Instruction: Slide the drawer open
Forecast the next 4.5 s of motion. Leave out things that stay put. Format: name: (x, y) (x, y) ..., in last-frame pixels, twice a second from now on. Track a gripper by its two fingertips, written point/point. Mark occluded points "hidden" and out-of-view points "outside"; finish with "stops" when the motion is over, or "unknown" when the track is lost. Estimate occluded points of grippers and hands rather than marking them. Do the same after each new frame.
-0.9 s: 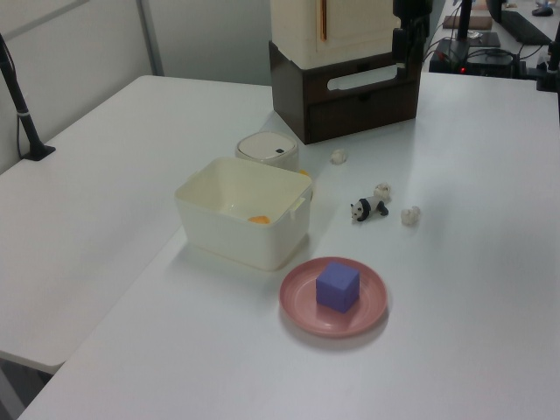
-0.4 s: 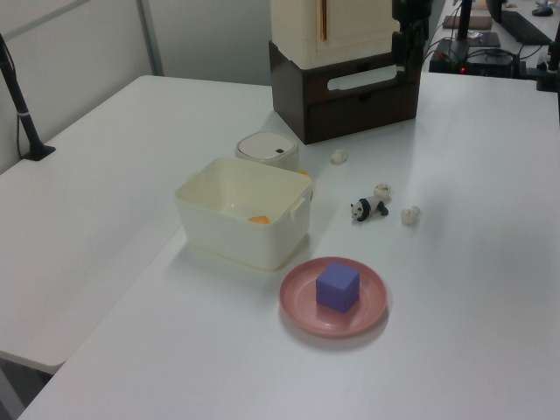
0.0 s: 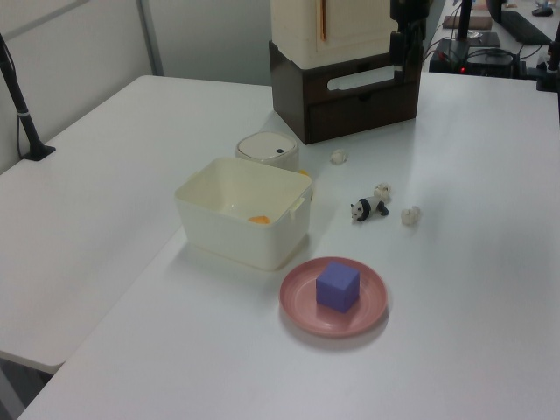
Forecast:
dark brown drawer with white handle: (362, 78) (362, 78) (362, 78) (362, 78) (362, 78) (362, 78) (363, 79) (366, 82) (372, 89) (373, 89)
robot gripper: (398, 81)/(409, 76) (397, 80)/(409, 75) (397, 79)/(405, 74) (390, 80)/(394, 75) (368, 94)/(373, 86) (363, 98)/(367, 89) (364, 98)/(368, 89) (368, 103)/(372, 94) (377, 112)/(381, 103) (392, 109)/(402, 99)

